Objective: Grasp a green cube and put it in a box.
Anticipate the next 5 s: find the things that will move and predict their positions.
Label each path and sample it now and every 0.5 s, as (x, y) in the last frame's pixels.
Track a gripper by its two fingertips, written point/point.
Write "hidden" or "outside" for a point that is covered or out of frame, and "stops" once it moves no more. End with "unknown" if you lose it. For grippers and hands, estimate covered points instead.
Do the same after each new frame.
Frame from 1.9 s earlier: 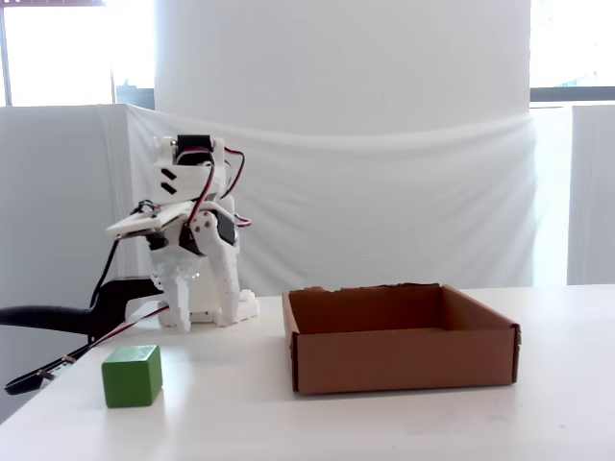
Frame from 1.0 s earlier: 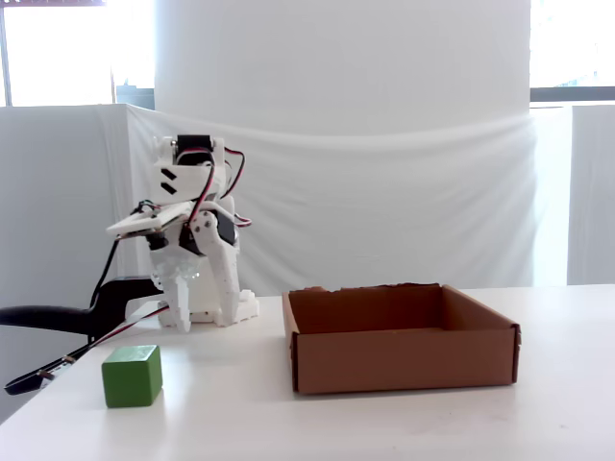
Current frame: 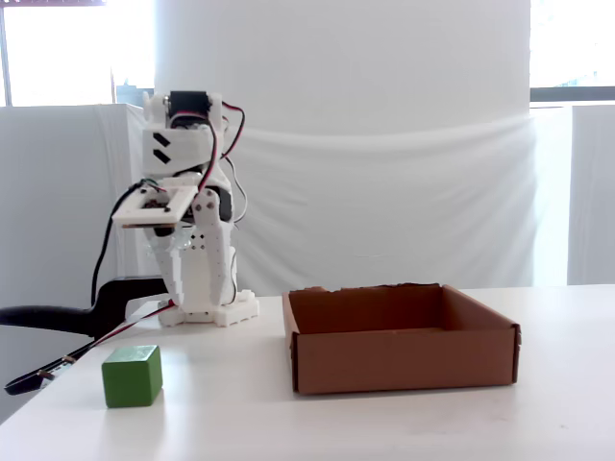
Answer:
green cube: (132, 376) (132, 376) (132, 376) (132, 376) (132, 376) (129, 376) (132, 373) (194, 346) (269, 314) (344, 282) (341, 304)
robot gripper: (178, 305)/(216, 305) (126, 317)/(190, 317) (86, 334)/(169, 334) (92, 368)/(173, 367) (93, 384)/(166, 384) (99, 392)/(160, 393) (104, 391)/(162, 393) (168, 366)/(222, 365) (246, 334)/(296, 329) (324, 302)/(370, 294) (323, 323)/(363, 319)

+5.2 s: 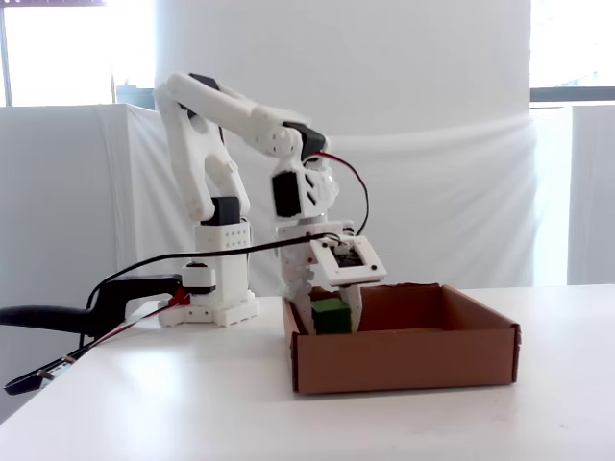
robot gripper: (314, 337)/(353, 334) (315, 337)/(354, 334) (313, 331)/(362, 325) (273, 314)/(334, 306) (207, 293)/(275, 285) (166, 327)/(214, 327) (161, 340)/(201, 341) (159, 332)/(197, 333) (161, 332)/(201, 331) (163, 332)/(204, 328) (164, 332)/(206, 327)

